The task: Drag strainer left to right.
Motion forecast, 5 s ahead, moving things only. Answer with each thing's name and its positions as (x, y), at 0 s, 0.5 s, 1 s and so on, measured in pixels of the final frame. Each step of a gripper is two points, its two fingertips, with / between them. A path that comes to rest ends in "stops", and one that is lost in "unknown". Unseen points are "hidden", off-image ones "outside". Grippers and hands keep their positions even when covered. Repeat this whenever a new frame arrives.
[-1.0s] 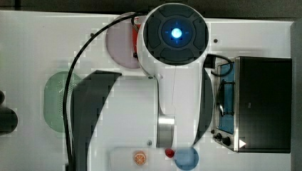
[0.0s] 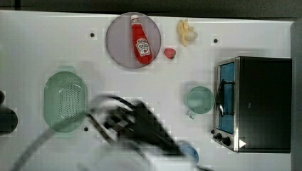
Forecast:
green oval strainer: (66, 102) (66, 102) (66, 102) (66, 102) (67, 101) (71, 100) (76, 99) (92, 102) (109, 105) (130, 103) (155, 103)
gripper: (148, 148)/(123, 117) (85, 123)/(70, 101) (60, 120)/(53, 98) (66, 113)/(65, 93) (79, 114)/(79, 96) (83, 109)/(83, 90) (92, 107)/(92, 88) (108, 110)/(111, 91) (124, 114)/(126, 95) (145, 109)/(147, 91) (170, 111)/(172, 93)

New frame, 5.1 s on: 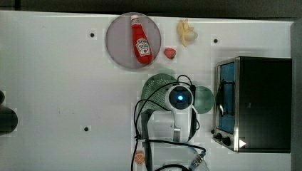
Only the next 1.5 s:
green oval strainer: (161, 103) (170, 104) (170, 104) hidden
gripper: (174, 111)/(176, 93) (180, 112)/(182, 93) (169, 118)/(165, 99) (170, 106)/(160, 79)

